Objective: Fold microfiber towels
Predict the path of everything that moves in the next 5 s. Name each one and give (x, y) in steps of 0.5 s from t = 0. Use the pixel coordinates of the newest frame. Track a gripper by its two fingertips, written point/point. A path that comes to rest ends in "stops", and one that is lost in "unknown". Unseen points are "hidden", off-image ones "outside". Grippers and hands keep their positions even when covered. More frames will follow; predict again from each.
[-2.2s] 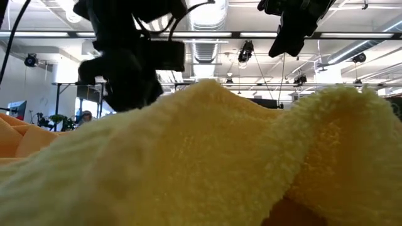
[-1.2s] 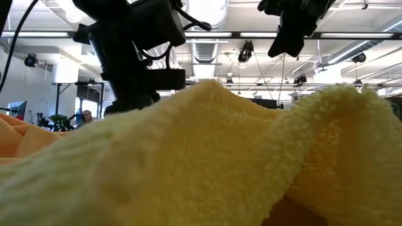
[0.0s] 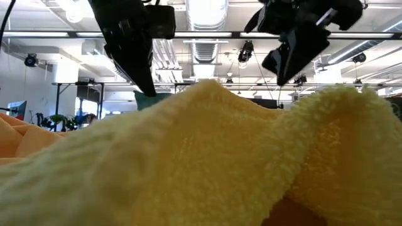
teal microfiber towel: (198, 143) (198, 144) (198, 144) (199, 144) (202, 131) (207, 96) (209, 64) (210, 47) (215, 42) (223, 43) (231, 44)
robot's left gripper: (153, 96)/(153, 96) (150, 97)/(150, 97) (149, 98)/(149, 98) (149, 98)/(149, 98) (156, 86)/(156, 86) (175, 25)/(175, 25) outside outside outside outside outside
robot's right gripper: (288, 81)/(282, 85) (303, 117)/(295, 120) (310, 136)/(301, 139) (311, 154)/(304, 156) (295, 99)/(295, 99) (272, 33)/(272, 33) outside outside outside outside outside

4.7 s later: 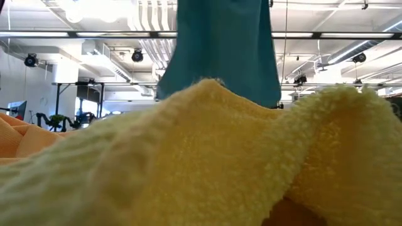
teal microfiber towel: (222, 44) (236, 44) (239, 44) (221, 48) (207, 52) (216, 62) (221, 86) (221, 117) hidden hidden hidden
robot's left gripper: outside outside outside outside outside (169, 4)/(169, 4) (156, 26)/(156, 26) (150, 64)/(150, 64) (159, 102)/(159, 102) (164, 121)/(164, 121) (165, 125)/(165, 125)
robot's right gripper: outside outside outside outside outside outside (303, 10)/(303, 10) (308, 64)/(308, 64) (291, 111)/(291, 111) (292, 124)/(292, 124) (289, 132)/(289, 132)

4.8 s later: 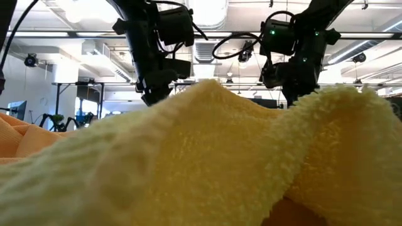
robot's left gripper: (164, 124)/(164, 124) (166, 124)/(167, 124) (164, 114)/(166, 115) (173, 88)/(175, 84) (168, 128)/(170, 126) (164, 149)/(166, 149) (156, 140)/(157, 145) (174, 120)/(175, 121) (212, 103)/(216, 101) (212, 139)/(219, 136) (193, 160)/(198, 160)
robot's right gripper: (290, 129)/(290, 129) (289, 132)/(289, 132) (286, 127)/(289, 129) (285, 86)/(288, 92) (290, 94)/(293, 100) (288, 96)/(293, 102) (284, 96)/(289, 102) (280, 96)/(286, 101) (280, 91)/(286, 96) stops

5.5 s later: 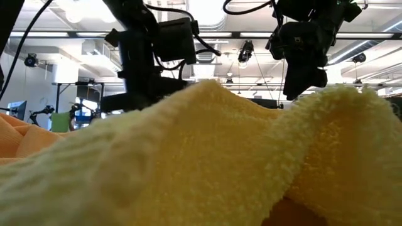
robot's left gripper: (145, 162)/(138, 166) (159, 117)/(155, 120) (131, 126)/(123, 130) (128, 144)/(120, 149) (127, 154)/(120, 161) (138, 156)/(136, 159) (170, 132)/(170, 132) (181, 106)/(181, 106) (186, 100)/(186, 100) (191, 95)/(191, 95) (193, 95)/(193, 95)
robot's right gripper: (286, 95)/(288, 100) (284, 95)/(286, 99) (284, 95)/(285, 99) (285, 95)/(286, 99) (287, 96)/(288, 100) (283, 94)/(284, 98) (282, 83)/(279, 88) (273, 61)/(264, 70) (270, 108)/(260, 113) (268, 139)/(259, 142) (259, 145)/(257, 145)

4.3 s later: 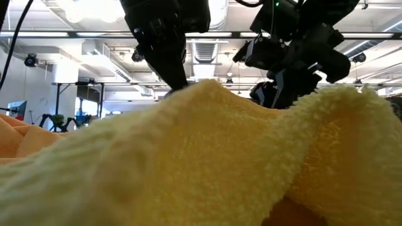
robot's left gripper: (188, 97)/(188, 97) (192, 95)/(192, 95) (193, 95)/(193, 95) (198, 48)/(198, 48) (188, 75)/(188, 75) (173, 118)/(173, 118) (170, 123)/(170, 123) (163, 118)/(166, 121) (171, 100)/(173, 99) (180, 127)/(179, 130) (177, 152)/(175, 157)
robot's right gripper: (270, 126)/(260, 129) (262, 149)/(258, 149) (257, 132)/(256, 132) (283, 73)/(283, 73) (271, 96)/(271, 96) (248, 129)/(248, 129) (244, 129)/(244, 129) (249, 117)/(252, 119) (293, 80)/(293, 84) (305, 95)/(300, 98) (296, 107)/(290, 109)

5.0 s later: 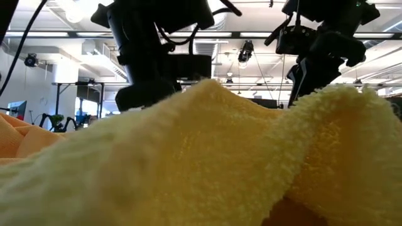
teal microfiber towel: hidden hidden hidden hidden hidden hidden (236, 98) (237, 81) (234, 78) (231, 92) (231, 99)
robot's left gripper: (177, 152)/(175, 157) (175, 159)/(174, 163) (179, 153)/(179, 153) (182, 146)/(182, 146) (187, 133)/(187, 133) (193, 119)/(193, 119) (207, 79)/(207, 79) (216, 60)/(216, 60) (218, 61)/(218, 61) (217, 76)/(217, 76) (216, 84)/(216, 84)
robot's right gripper: (296, 107)/(290, 109) (286, 96)/(278, 101) (279, 136)/(269, 137) (281, 153)/(270, 153) (269, 158)/(266, 156) (266, 133)/(266, 133) (270, 75)/(270, 75) (257, 52)/(257, 52) (250, 61)/(251, 61) (244, 79)/(244, 79) (244, 89)/(244, 89)

